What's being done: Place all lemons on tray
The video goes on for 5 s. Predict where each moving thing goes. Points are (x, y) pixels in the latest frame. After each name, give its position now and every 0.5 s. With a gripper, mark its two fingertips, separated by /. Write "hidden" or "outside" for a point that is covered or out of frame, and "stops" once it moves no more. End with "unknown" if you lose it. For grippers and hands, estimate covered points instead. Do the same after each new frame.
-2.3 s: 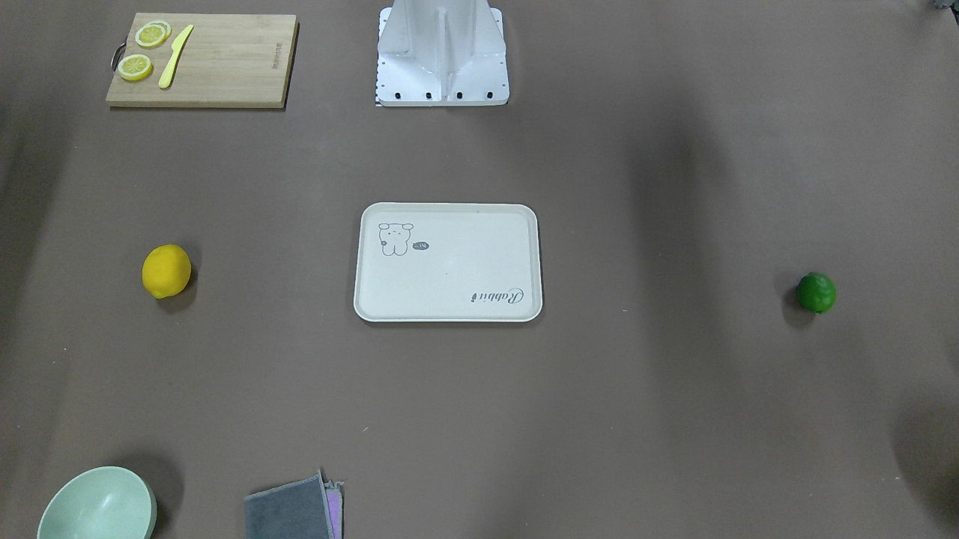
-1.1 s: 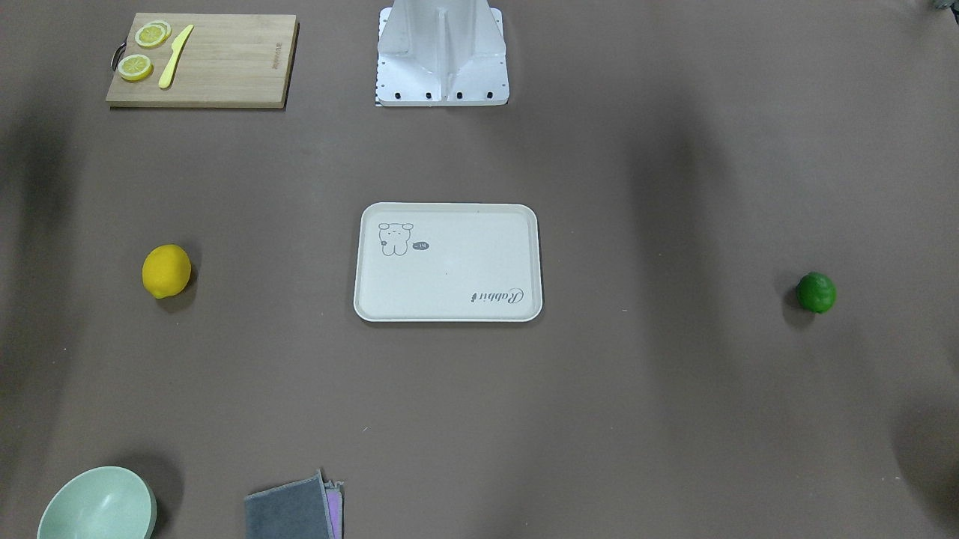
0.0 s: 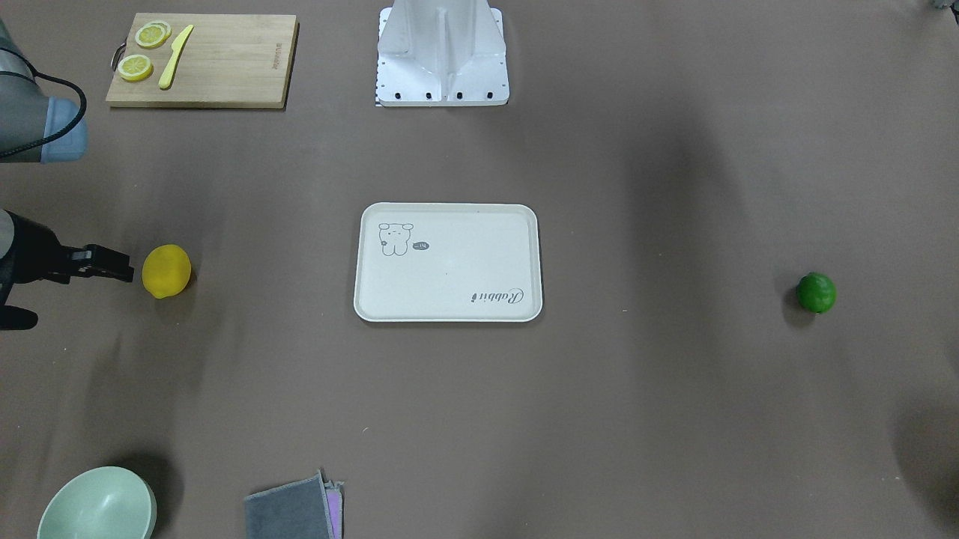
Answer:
yellow lemon: (166, 271) (166, 271) (165, 271) (164, 271) (172, 275) (208, 281) (278, 274) (348, 268) (380, 258) stops
green lime: (815, 292) (815, 292) (815, 292) (815, 292) (815, 292) (815, 292) (815, 292) (815, 292) (817, 293) (808, 292) (795, 291)
robot's left gripper: outside (931, 251)/(872, 259) (877, 276)/(819, 272) (876, 284)/(819, 276) (865, 290)/(811, 282) (858, 294)/(806, 286) (852, 298)/(801, 290) (846, 300)/(796, 292) (843, 299)/(795, 291) (827, 297)/(799, 293) (830, 293)/(805, 288)
robot's right gripper: (128, 275)/(69, 277) (164, 274)/(107, 278) (188, 265)/(134, 271) (189, 264)/(138, 272) (186, 268)/(149, 274) (231, 277)/(193, 286) (308, 267)/(271, 273) (371, 258)/(335, 265) (400, 247)/(365, 256) (403, 245)/(367, 253) (408, 249)/(357, 262)

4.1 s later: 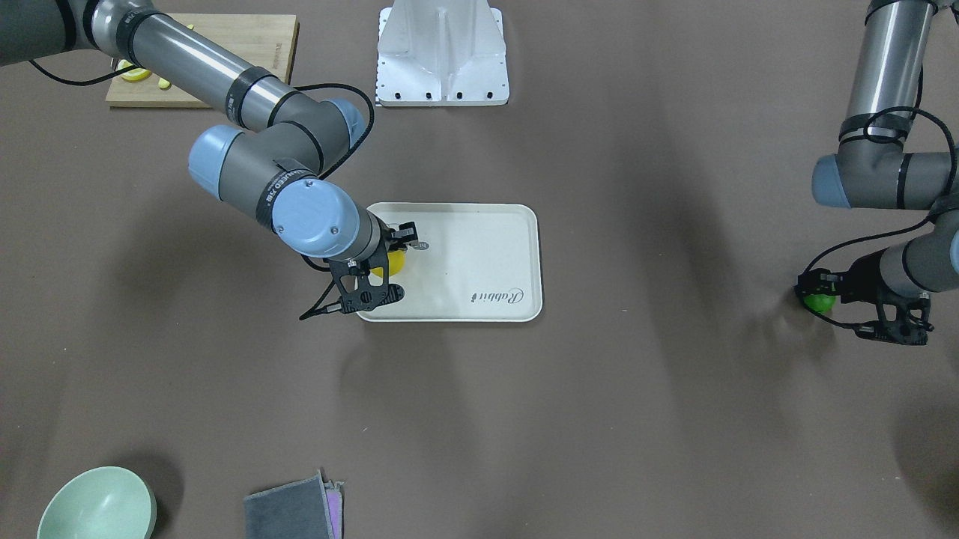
green lime: (818, 293) (805, 292) (791, 290) (757, 286) (657, 276) (558, 266) (501, 259) (494, 257) stops
robot's left gripper: (841, 298)/(795, 291) (826, 296)/(800, 291) (826, 294)/(800, 289) (754, 289)/(728, 284) (604, 276)/(577, 271) (536, 270)/(508, 264) (508, 258)/(481, 252) (511, 259)/(476, 251) (542, 276)/(491, 269) (655, 302)/(598, 303) (859, 302)/(788, 298)
robot's right gripper: (403, 245)/(368, 254) (403, 245)/(367, 254) (402, 256)/(350, 269) (340, 280)/(286, 295) (236, 244)/(183, 262) (143, 212)/(89, 233) (19, 234)/outside outside outside outside outside

